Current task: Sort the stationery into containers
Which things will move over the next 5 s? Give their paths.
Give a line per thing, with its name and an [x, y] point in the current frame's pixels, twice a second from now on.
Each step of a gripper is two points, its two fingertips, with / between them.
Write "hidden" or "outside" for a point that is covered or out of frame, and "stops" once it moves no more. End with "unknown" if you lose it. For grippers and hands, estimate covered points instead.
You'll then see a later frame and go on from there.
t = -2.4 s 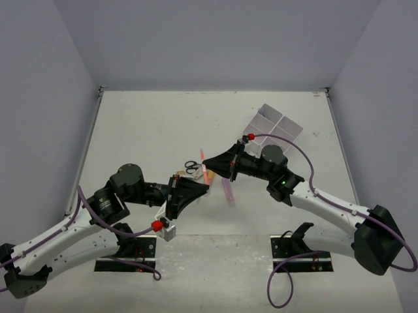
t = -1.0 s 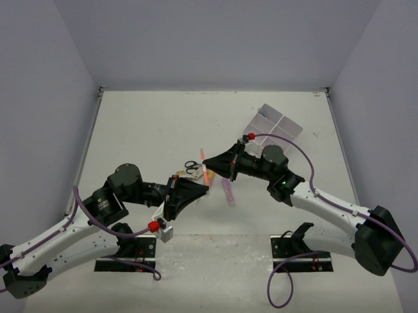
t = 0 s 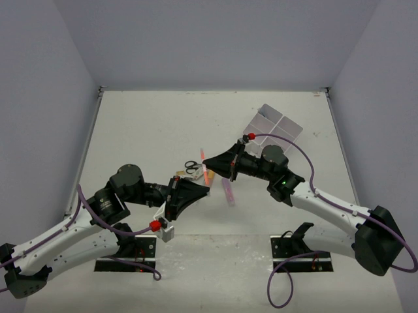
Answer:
clear pen cap: [208, 192] [208, 189] [208, 188] [209, 187] [211, 185] [213, 182] [216, 182] [221, 182] [224, 182] [224, 180] [223, 178]
robot's left gripper: [209, 191]/[209, 192] [209, 189]/[208, 189] [209, 188]/[209, 189] [209, 187]/[209, 188] [209, 183]/[209, 184] [213, 180]/[213, 180] [212, 178]/[212, 178] [217, 171]/[217, 174] [216, 169]/[216, 170] stops

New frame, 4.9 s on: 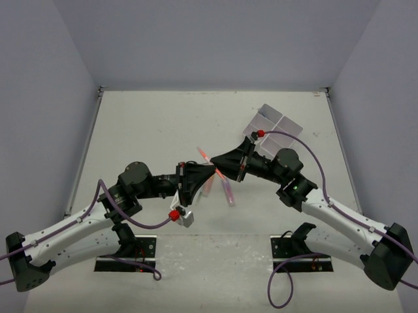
orange highlighter pen: [212, 164] [207, 162] [202, 160] [198, 150] [194, 133] [200, 139] [205, 145] [210, 151] [212, 147] [219, 145] [220, 145]
clear pen cap: [224, 179] [219, 174] [214, 170] [205, 162] [195, 152] [201, 160] [205, 165] [209, 169] hidden [217, 164] [217, 164]
robot's left gripper: [216, 169]/[216, 170] [215, 170]/[215, 171] [209, 166]/[209, 167] [197, 149]/[197, 150] [194, 126]/[194, 127] [200, 134]/[201, 135] [208, 144]/[209, 144] [210, 146]/[210, 147] [203, 139]/[219, 159] [174, 136]/[197, 153] [156, 139]/[182, 147]
robot's right gripper: [211, 160]/[210, 164] [213, 152]/[209, 169] [226, 139]/[220, 157] [243, 133]/[250, 137] [214, 191]/[218, 165] [209, 178]/[212, 157] [202, 170]/[203, 157] [201, 163]/[201, 162] [203, 157]/[204, 155] [210, 154]/[210, 153] [210, 154]/[210, 153]

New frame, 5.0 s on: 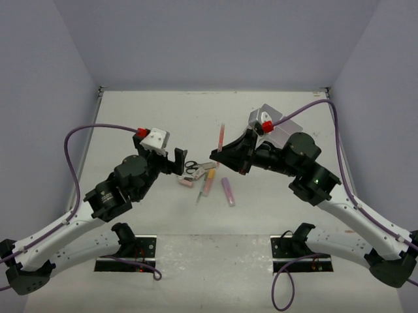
orange highlighter pen: [220, 145] [217, 145] [218, 145] [227, 145] [223, 146] [220, 147] [216, 149] [213, 153] [213, 152] [214, 151] [216, 150]
clear pen cap: [217, 164] [216, 163] [216, 163] [223, 164] [221, 164] [218, 165] [215, 168] [212, 171] [214, 171] [215, 169] [218, 168]
robot's left gripper: [160, 140]/[185, 150] [150, 140]/[177, 147] [150, 140]/[176, 148] [154, 141]/[180, 150] [154, 142]/[179, 150] [151, 139]/[177, 148] [177, 106]/[198, 128] [210, 112]/[223, 131] [216, 119]/[222, 131] [219, 127]/[223, 133] [222, 132]/[223, 133]
robot's right gripper: [211, 154]/[211, 152] [209, 153]/[210, 152] [209, 153]/[210, 151] [217, 152]/[217, 151] [214, 153]/[215, 152] [210, 154]/[211, 152] [210, 155]/[210, 154] [205, 161]/[206, 160] [205, 161]/[206, 160] [207, 160]/[208, 158] [209, 157]/[209, 156]

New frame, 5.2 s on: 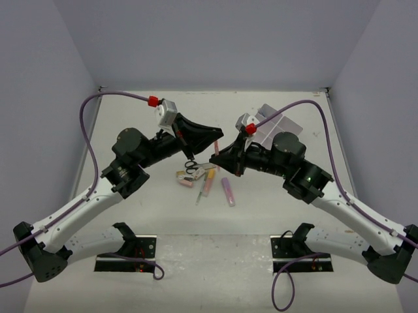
orange highlighter pen: [216, 150] [213, 146] [208, 143] [231, 113] hidden hidden hidden hidden hidden hidden [264, 115]
clear pen cap: [218, 168] [213, 164] [202, 160] [225, 126] hidden hidden hidden hidden hidden hidden hidden
robot's left gripper: [223, 134]/[223, 134] [217, 131]/[217, 131] [221, 123]/[226, 131] [142, 110]/[169, 113] [153, 161]/[177, 169] [144, 162]/[168, 170] [144, 163]/[168, 171] [144, 163]/[168, 171] [128, 160]/[154, 160] [115, 158]/[139, 151] [134, 154]/[158, 154]
robot's right gripper: [211, 156]/[211, 155] [209, 153]/[210, 152] [198, 149]/[199, 148] [217, 119]/[219, 119] [274, 93]/[275, 94] [272, 97]/[273, 97] [270, 104]/[272, 104] [263, 104]/[281, 105] [255, 99]/[282, 100] [257, 142]/[281, 143] [247, 150]/[270, 151]

